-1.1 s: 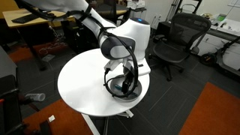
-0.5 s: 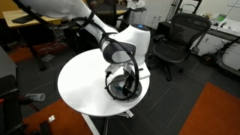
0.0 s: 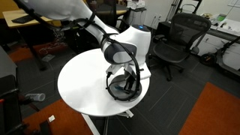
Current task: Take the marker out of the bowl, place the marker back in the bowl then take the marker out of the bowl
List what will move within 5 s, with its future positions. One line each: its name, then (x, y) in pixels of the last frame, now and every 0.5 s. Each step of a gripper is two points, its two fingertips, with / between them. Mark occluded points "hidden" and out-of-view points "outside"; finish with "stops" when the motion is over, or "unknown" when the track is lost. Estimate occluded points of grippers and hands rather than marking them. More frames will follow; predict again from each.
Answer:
teal marker: (126, 91) (128, 88) (133, 79) (124, 67) (107, 54) (92, 45) (81, 50) (74, 55) (77, 59) (83, 63) (88, 67)
gripper: (128, 93)/(129, 91) (130, 92)/(131, 90) (137, 84)/(138, 82) (129, 70)/(130, 68) (112, 53)/(113, 51) (95, 48)/(95, 45) (83, 53)/(84, 51) (79, 57)/(79, 55) (80, 61)/(80, 59) (86, 66)/(87, 64) (92, 69)/(92, 67)

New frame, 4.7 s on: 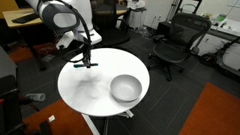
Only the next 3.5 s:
teal marker: (86, 65) (90, 68) (92, 69) (94, 71) (94, 76) (94, 76) stops
gripper: (89, 67)/(89, 66) (93, 70)/(93, 68) (95, 72)/(95, 70) (97, 73)/(97, 69) (96, 74)/(97, 66) (97, 71)/(98, 62) (95, 68)/(96, 57) (91, 63)/(92, 51)

